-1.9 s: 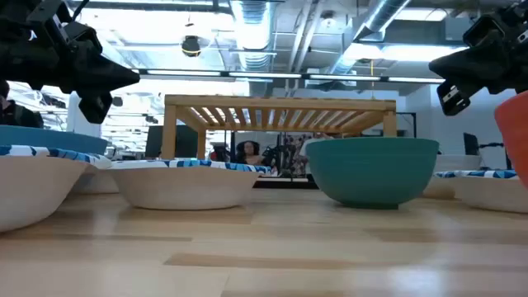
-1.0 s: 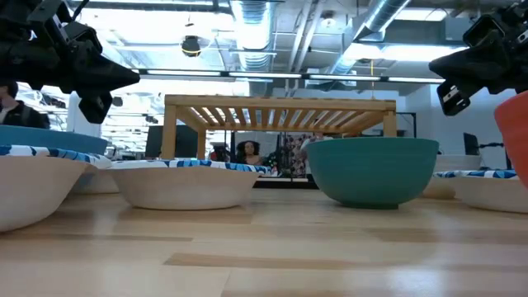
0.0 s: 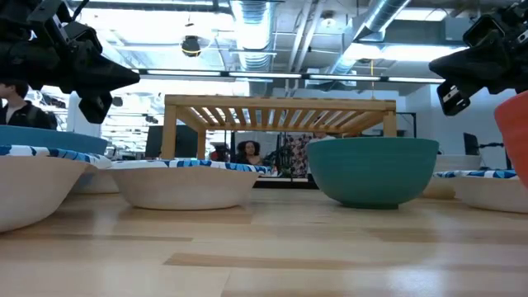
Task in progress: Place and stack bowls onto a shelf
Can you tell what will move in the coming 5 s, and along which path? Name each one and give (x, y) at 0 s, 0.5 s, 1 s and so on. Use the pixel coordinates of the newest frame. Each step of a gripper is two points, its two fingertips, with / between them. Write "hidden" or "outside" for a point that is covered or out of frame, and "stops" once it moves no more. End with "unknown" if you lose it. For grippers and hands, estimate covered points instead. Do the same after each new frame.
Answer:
green bowl: (372, 172) (372, 172) (372, 172) (372, 172) (372, 172) (372, 172) (367, 147) (361, 116) hidden (327, 67) (325, 82)
robot's right gripper: (432, 70)/(428, 73) (432, 70)/(428, 74) (431, 68)/(428, 71) outside (410, 11)/(407, 31) (407, 120)/(421, 133) (400, 155)/(415, 162) (395, 127)/(397, 128) outside (352, 70)/(353, 70) (350, 89)/(352, 90)

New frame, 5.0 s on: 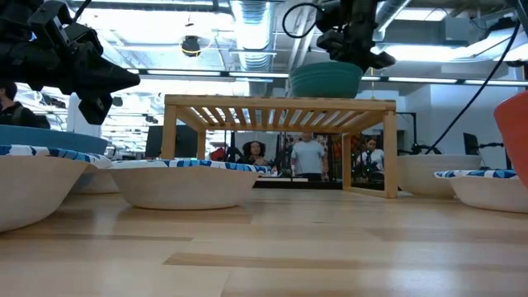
blue-patterned paper bowl: (503, 191) (503, 191) (503, 191) (503, 191) (503, 191) (503, 191) (503, 191) (503, 191) (506, 185) (431, 47) (273, 13)
robot's right gripper: (350, 89)/(352, 90) (349, 90)/(352, 91) (345, 88)/(356, 92) (353, 48)/(365, 57) outside/(433, 22) (477, 63)/(486, 79) (517, 150)/(522, 153) (525, 184)/outside outside outside outside

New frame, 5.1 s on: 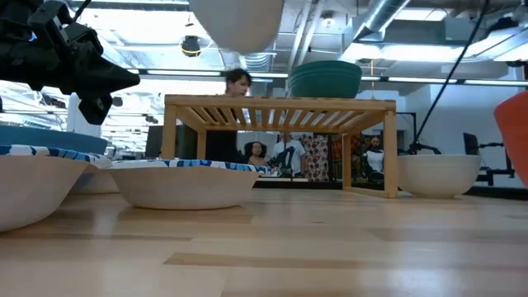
blue-patterned paper bowl: (237, 11) (227, 54) (227, 71) (228, 87) stops
robot's left gripper: (136, 81)/(136, 81) (136, 81)/(136, 81) (136, 83)/(136, 83) (136, 83)/(136, 83) (136, 83)/(136, 83) (136, 83)/(136, 83) (136, 83)/(136, 83) (140, 81)/(140, 81) outside outside outside
robot's right gripper: outside (235, 37)/(235, 38) (242, 75)/(243, 75) (242, 72)/(246, 74) (251, 54)/(256, 59) (311, 12)/(309, 28) (392, 0)/(391, 29) outside/(378, 1) outside/(354, 9) outside/(355, 13) outside/(358, 17)

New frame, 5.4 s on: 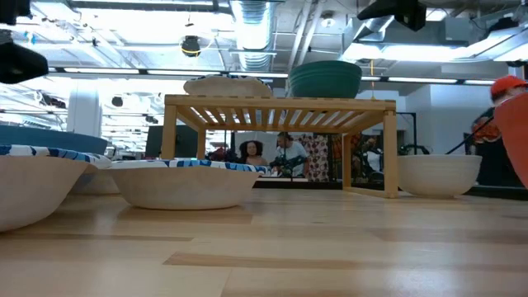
blue bowl: (37, 161) (40, 113) (69, 60) (196, 6) (283, 11) (311, 19) (315, 50) (323, 53) (323, 60) (323, 62) (323, 65)
robot's left gripper: outside outside outside outside outside (304, 27)/(304, 27) (309, 54)/(309, 54) (314, 51)/(314, 52) (312, 43)/(309, 47) outside outside
robot's right gripper: outside/(359, 18) outside/(358, 18) outside outside outside outside outside outside outside outside (335, 6)/(344, 20)

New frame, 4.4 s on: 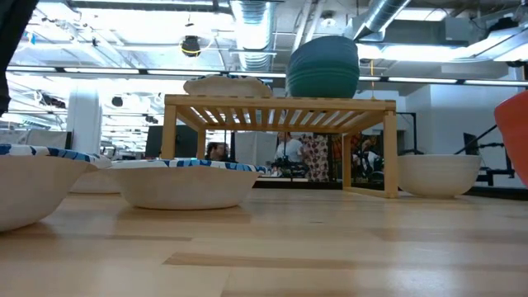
blue-patterned paper bowl: (91, 176) (91, 176) (91, 176) (91, 176) (91, 176) (91, 176) (91, 176) (91, 176) (91, 176) (86, 163) (102, 65)
robot's left gripper: outside outside outside outside outside (135, 23)/(124, 3) (91, 113)/(74, 106) (104, 137)/(91, 136) (98, 166)/(86, 172) (80, 172)/(78, 172) (78, 27)/(78, 27)
robot's right gripper: outside outside/(345, 13) (343, 38)/(343, 39) (338, 62)/(338, 63) outside outside outside outside outside stops

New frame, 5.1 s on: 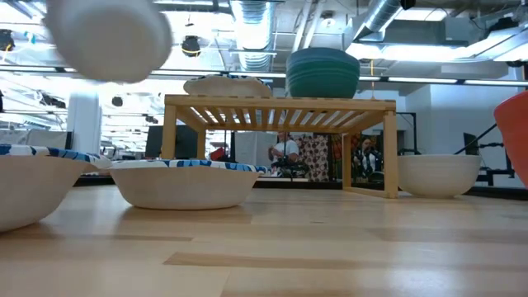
blue-patterned paper bowl: (109, 36) (219, 12) (224, 50) (229, 59) (231, 77) (229, 83) stops
red bowl: (525, 144) (525, 144) (525, 144) (525, 144) (525, 144) (525, 144) (525, 144) (525, 144) (525, 144) (526, 104) (526, 79)
robot's left gripper: outside (201, 0)/(201, 0) (211, 43)/(211, 43) (218, 58)/(218, 58) (224, 63)/(222, 64) (227, 16)/(224, 8) outside outside outside stops

